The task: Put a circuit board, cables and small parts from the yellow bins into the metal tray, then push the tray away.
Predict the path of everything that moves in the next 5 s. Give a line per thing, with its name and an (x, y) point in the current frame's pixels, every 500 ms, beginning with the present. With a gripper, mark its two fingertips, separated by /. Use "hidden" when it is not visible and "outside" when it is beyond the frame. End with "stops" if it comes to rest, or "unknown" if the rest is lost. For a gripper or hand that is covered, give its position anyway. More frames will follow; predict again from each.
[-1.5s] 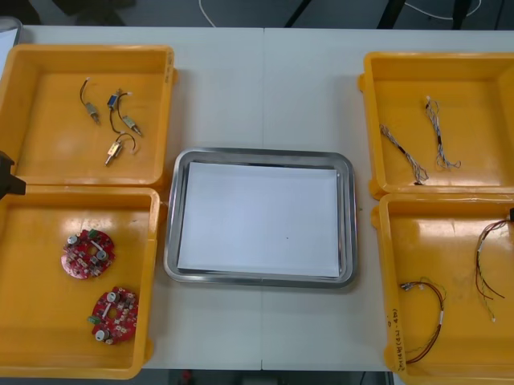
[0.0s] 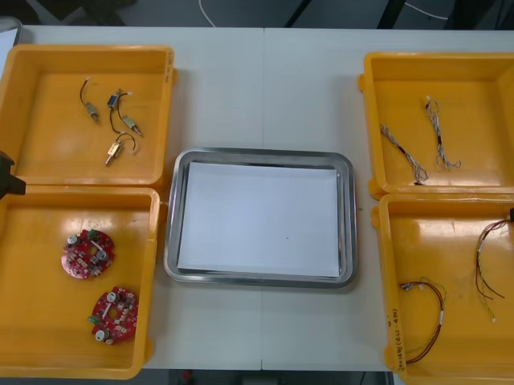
robot's left gripper: (21, 191)/outside (21, 191)/outside (21, 191)/outside (21, 191)/outside (21, 191)/outside (35, 209)/(4, 212) (48, 226)/(19, 222) (75, 232)/(49, 227) (80, 239)/(55, 233) (82, 238)/(58, 233) (89, 242)/(66, 237)
robot's right gripper: (511, 217)/outside (511, 217)/outside (511, 217)/outside (511, 217)/outside (511, 217)/outside (512, 216)/outside outside outside (510, 239)/outside (491, 241)/outside (474, 243)/(501, 251)

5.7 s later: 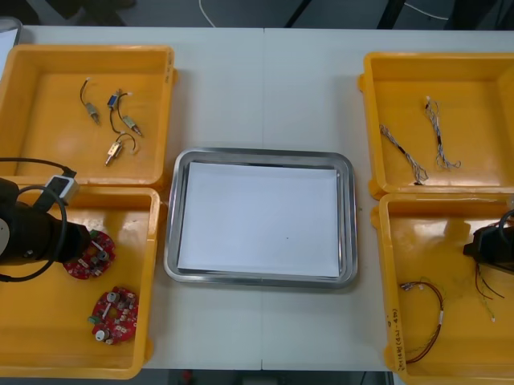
round red circuit board: (88, 254) (85, 249) (83, 244) (84, 239) (128, 233) (183, 234) (225, 242) (222, 243) (218, 241) stops
red, black and yellow cable: (485, 255) (487, 256) (488, 257) (487, 257) hidden hidden (510, 178) (505, 185) (492, 207) (486, 214) (476, 215)
robot's left gripper: (86, 243)/(70, 239) (82, 242)/(75, 240) (72, 243)/(64, 241) (53, 237)/(45, 234) (91, 215)/(83, 210) (176, 227)/(170, 221) (212, 238)/(205, 234) (209, 234)/(202, 230) (206, 235)/(199, 231) (213, 239)/(191, 227) (202, 224)/(179, 212)
robot's right gripper: (466, 252)/(491, 260) (466, 251)/(492, 259) (474, 254)/(484, 257) (478, 255)/(479, 255) (508, 259)/(508, 259) outside outside outside (495, 226)/(495, 225) (486, 222)/(486, 222) (481, 221)/(481, 221)

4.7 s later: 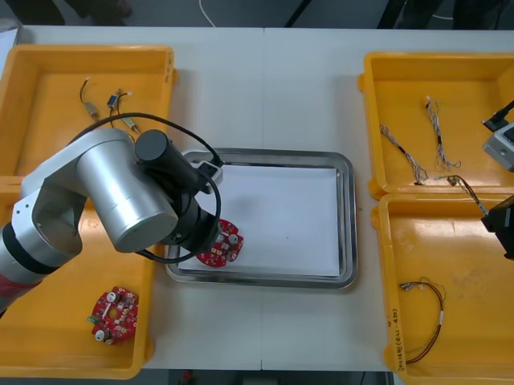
red, black and yellow cable: (487, 214) (468, 216) (424, 202) (392, 188) (358, 208) (324, 227) (311, 229) (301, 235) (296, 238) stops
robot's left gripper: (211, 238)/(189, 226) (192, 210)/(167, 197) (165, 155)/(137, 148) (123, 144)/(95, 144) (112, 121)/(85, 126) (106, 103)/(80, 109) (99, 97)/(75, 103) (97, 102)/(74, 109) (105, 115)/(82, 119) (96, 118)/(90, 119) (98, 119)/(92, 120)
robot's right gripper: (485, 222)/(486, 222) (465, 220)/(466, 219) (420, 204)/(420, 203) (384, 184)/(384, 184) (336, 200)/(336, 200) (330, 224)/(330, 224) (308, 229)/(308, 228) (294, 237)/(295, 236) (293, 247)/(293, 247) (291, 251)/(292, 243) (289, 261)/(295, 236)

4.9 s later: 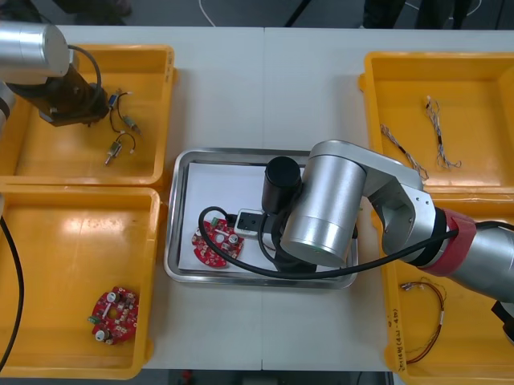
small metal solenoid with wire: hidden (87, 97) (119, 96) (152, 96) (188, 125) (208, 156) (210, 169) (210, 175) (209, 182) stops
robot's left gripper: (97, 120)/(91, 121) (96, 108)/(89, 109) (96, 107)/(88, 107) (133, 110)/(125, 108) (198, 150)/(190, 149) (210, 181)/(203, 180) (212, 187)/(206, 186) (212, 197)/(205, 196) (218, 197)/(198, 194) (221, 196)/(196, 192) (193, 169)/(165, 170)
robot's right gripper: (289, 261)/(294, 236) (300, 244)/(309, 218) (305, 178)/(322, 154) (373, 149)/(396, 133) (436, 137)/(465, 126) (462, 130)/(493, 125) (460, 128)/(489, 126) (457, 139)/(484, 138) (446, 136)/(472, 135) (433, 138)/(457, 138) (429, 145)/(453, 146)

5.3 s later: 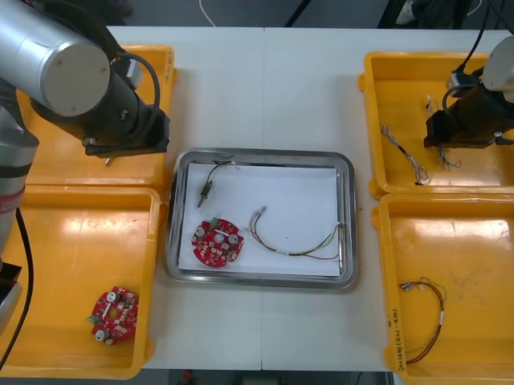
grey-white wire bundle: (438, 135) (437, 135) (436, 135) (440, 133) (448, 112) (424, 90) (374, 117) (323, 145) (289, 174) (285, 187) (292, 189)
small blue solenoid with wire: hidden hidden (113, 107) (113, 107) (113, 107) (113, 107) (114, 107) (115, 107) (115, 107) (108, 105) (96, 102)
robot's left gripper: (163, 150)/(135, 154) (129, 130)/(102, 129) (121, 102)/(96, 102) (118, 91)/(94, 85) (114, 88)/(91, 84) (117, 93)/(94, 88) (125, 94)/(103, 90) (129, 104)/(107, 99) (122, 102)/(115, 101) (122, 106)/(115, 104) (104, 100)/(96, 99)
robot's right gripper: (426, 146)/(449, 147) (421, 148)/(444, 150) (432, 151)/(432, 151) (437, 146)/(437, 146) (456, 119)/(456, 118) (423, 94)/(424, 94) (362, 117)/(363, 116) (328, 156)/(329, 155) (304, 179)/(304, 179) (300, 192)/(300, 192) (301, 195)/(302, 187)

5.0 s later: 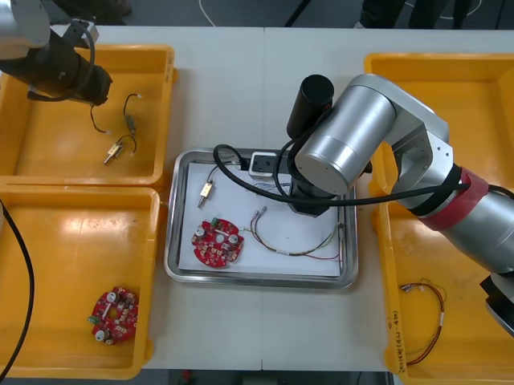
small blue solenoid with wire: (96, 102) (88, 107) (84, 120) (125, 134) (179, 163) (221, 187) (228, 194) (229, 198) stops
robot's left gripper: (104, 100)/(96, 99) (97, 106)/(90, 103) (95, 116)/(87, 113) (125, 125)/(116, 123) (190, 156)/(181, 154) (231, 177)/(223, 175) (235, 187)/(228, 185) (238, 191)/(226, 187) (237, 194)/(213, 186) (203, 165)/(176, 161) (151, 141)/(122, 141)
robot's right gripper: (301, 195)/(302, 187) (301, 207)/(305, 183) (323, 199)/(329, 174) (365, 151)/(382, 125) (440, 150)/(467, 133) (475, 181)/(506, 176) (485, 215)/outside (500, 221)/outside (501, 232)/outside (501, 234)/outside (480, 230)/(512, 227)

